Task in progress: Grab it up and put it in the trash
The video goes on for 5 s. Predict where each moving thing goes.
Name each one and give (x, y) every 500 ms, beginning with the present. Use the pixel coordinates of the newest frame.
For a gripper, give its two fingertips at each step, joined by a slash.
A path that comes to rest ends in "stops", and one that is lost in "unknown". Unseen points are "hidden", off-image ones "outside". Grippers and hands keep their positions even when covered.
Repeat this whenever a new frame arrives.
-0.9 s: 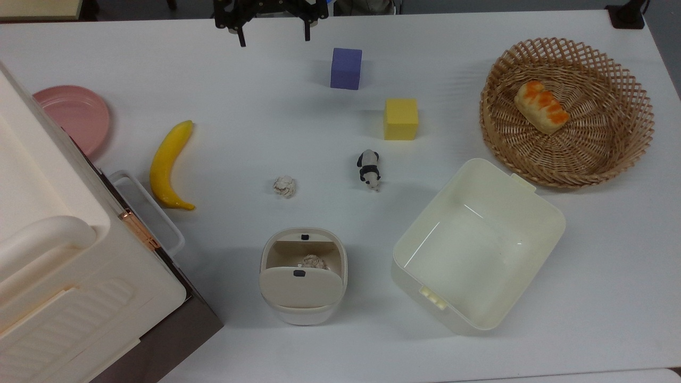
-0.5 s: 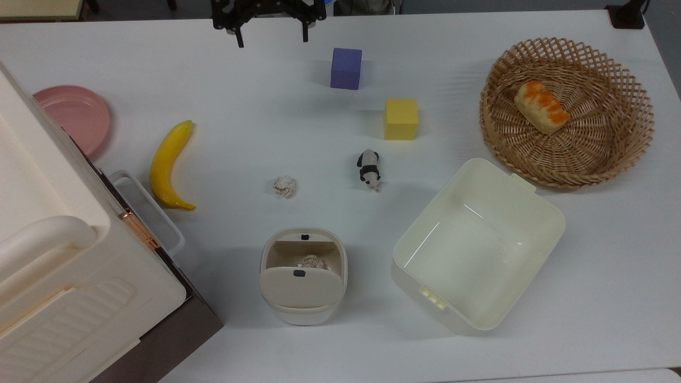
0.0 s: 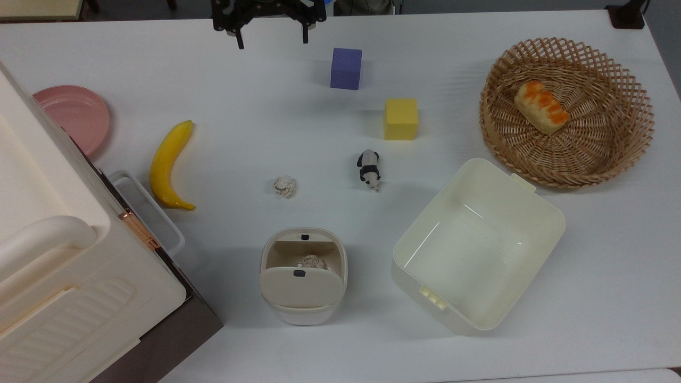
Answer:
crumpled white paper ball: (284, 187) (284, 187) (284, 187) (284, 187) (284, 187) (284, 187) (280, 190) (277, 191) (276, 187) (279, 165) (281, 134)
gripper: (244, 44)/(302, 39) (244, 62)/(301, 57) (246, 96)/(302, 91) (244, 143)/(293, 137) (252, 172)/(296, 166) (258, 181)/(293, 176) (264, 184)/(290, 180) (270, 184)/(283, 183) (271, 185)/(280, 184) (274, 159)/(285, 156) (273, 125)/(285, 123)

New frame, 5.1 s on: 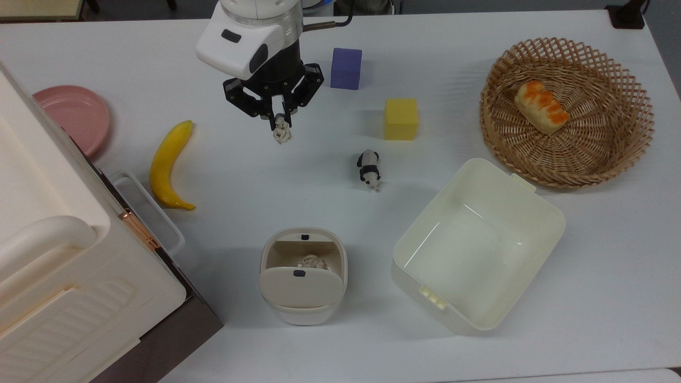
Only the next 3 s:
crumpled white paper ball: (281, 130) (276, 196) (294, 230) (310, 259) stops
gripper: (274, 125)/(286, 123) (271, 186)/(284, 186) (286, 229)/(298, 228) (277, 228)/(324, 226) (266, 210)/(329, 207) (267, 110)/(325, 107) (266, 61)/(323, 58)

